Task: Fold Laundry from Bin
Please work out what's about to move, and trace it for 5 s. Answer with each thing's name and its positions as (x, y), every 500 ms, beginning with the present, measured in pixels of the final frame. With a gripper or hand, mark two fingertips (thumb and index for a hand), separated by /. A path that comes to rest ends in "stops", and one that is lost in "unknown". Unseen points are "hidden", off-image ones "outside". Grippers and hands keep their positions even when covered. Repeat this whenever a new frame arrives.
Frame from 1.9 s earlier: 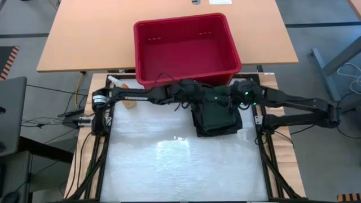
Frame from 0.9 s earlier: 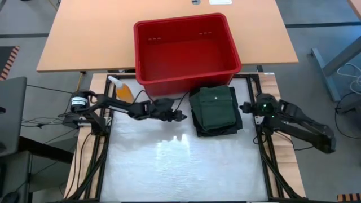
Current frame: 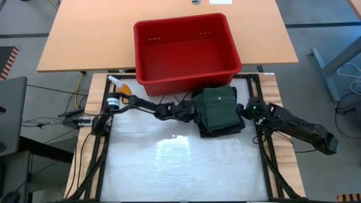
folded green garment: (218, 108) (218, 108) (217, 108) (218, 109) (224, 100) (221, 86) (220, 87) (219, 89) (215, 79) (205, 52) (197, 35)
folded black garment: (219, 113) (218, 113) (217, 112) (219, 114) (222, 108) (223, 95) (223, 99) (222, 104) (219, 96) (210, 68) (201, 51)
robot's left gripper: (196, 117)/(202, 118) (200, 116)/(205, 118) (205, 114)/(206, 115) (209, 118)/(209, 118) (212, 109)/(213, 109) (212, 99)/(212, 99) (208, 93)/(209, 93) (208, 104)/(208, 105) (212, 104)/(212, 105) (207, 73)/(207, 73) (188, 49)/(189, 49)
robot's right gripper: (233, 112)/(238, 114) (230, 116)/(232, 117) (228, 115)/(229, 115) (227, 116)/(228, 117) (229, 108)/(230, 108) (230, 97)/(231, 97) (224, 92)/(225, 91) (224, 103)/(225, 102) (226, 105)/(227, 104) (216, 68)/(217, 68) (197, 44)/(199, 43)

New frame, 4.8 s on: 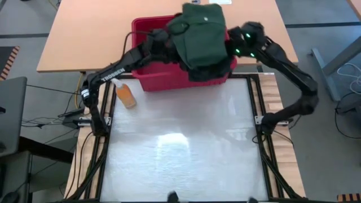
folded green garment: (200, 35) (192, 34) (184, 33) (179, 36) (178, 43) stops
folded black garment: (204, 52) (196, 50) (188, 49) (182, 50) (179, 54) stops
hand on the left: outside outside outside (160, 165)/(153, 155) (153, 169)/(145, 158) (145, 175)/(135, 163) outside outside outside outside outside
hand on the right: outside outside outside (201, 162)/(209, 152) (206, 164)/(217, 153) (217, 169)/(230, 157) outside outside outside outside outside
robot's left gripper: (196, 58)/(196, 58) (176, 41)/(177, 42) (173, 39)/(174, 39) (169, 52)/(169, 53) (156, 54)/(159, 55) (149, 46)/(154, 50) (168, 45)/(172, 49) (173, 82)/(173, 90) (164, 93)/(165, 98) (154, 94)/(155, 97) (151, 102)/(151, 104)
robot's right gripper: (204, 52)/(206, 51) (189, 38)/(190, 38) (186, 36)/(188, 35) (189, 50)/(190, 50) (194, 51)/(200, 50) (199, 36)/(206, 34) (201, 39)/(208, 33) (199, 80)/(203, 71) (206, 106)/(207, 97) (212, 105)/(213, 99) (211, 108)/(211, 102)

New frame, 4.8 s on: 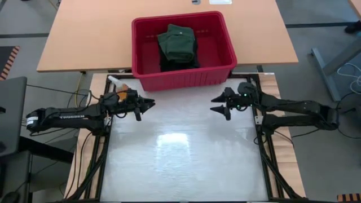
robot's left gripper: (154, 100)/(155, 102) (140, 96)/(140, 96) (142, 101)/(142, 101) (142, 103)/(142, 104) (141, 110)/(141, 110) stops
robot's right gripper: (210, 109)/(210, 101) (221, 103)/(221, 103) (223, 107)/(223, 107) (224, 103)/(224, 103) (225, 107)/(225, 107) stops

